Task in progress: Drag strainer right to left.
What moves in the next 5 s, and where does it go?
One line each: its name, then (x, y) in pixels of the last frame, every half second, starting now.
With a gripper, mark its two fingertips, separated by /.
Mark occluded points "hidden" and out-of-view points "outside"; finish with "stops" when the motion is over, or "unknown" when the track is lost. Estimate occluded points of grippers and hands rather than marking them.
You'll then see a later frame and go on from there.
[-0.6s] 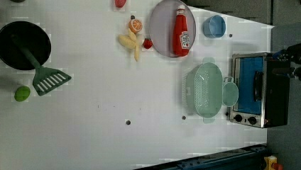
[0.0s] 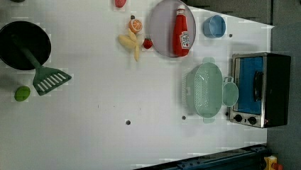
green oval strainer: (204, 90) (204, 90) (204, 90) (203, 90) (200, 90) (190, 93) (174, 91) (161, 95) (150, 98) (141, 99) (131, 99)
black robot gripper: outside outside (202, 87)/(209, 106) (195, 78)/(198, 97) (191, 83)/(193, 103) (182, 84)/(184, 104) (164, 82)/(166, 103) (148, 85)/(151, 106) (133, 89)/(137, 110) (121, 89)/(124, 112) (110, 89)/(114, 112)

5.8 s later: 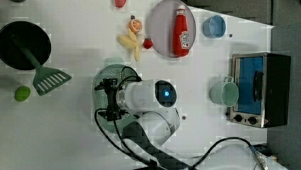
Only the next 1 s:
black robot gripper: (95, 89)/(98, 113) (130, 81)/(138, 109) (252, 39)/(260, 66)

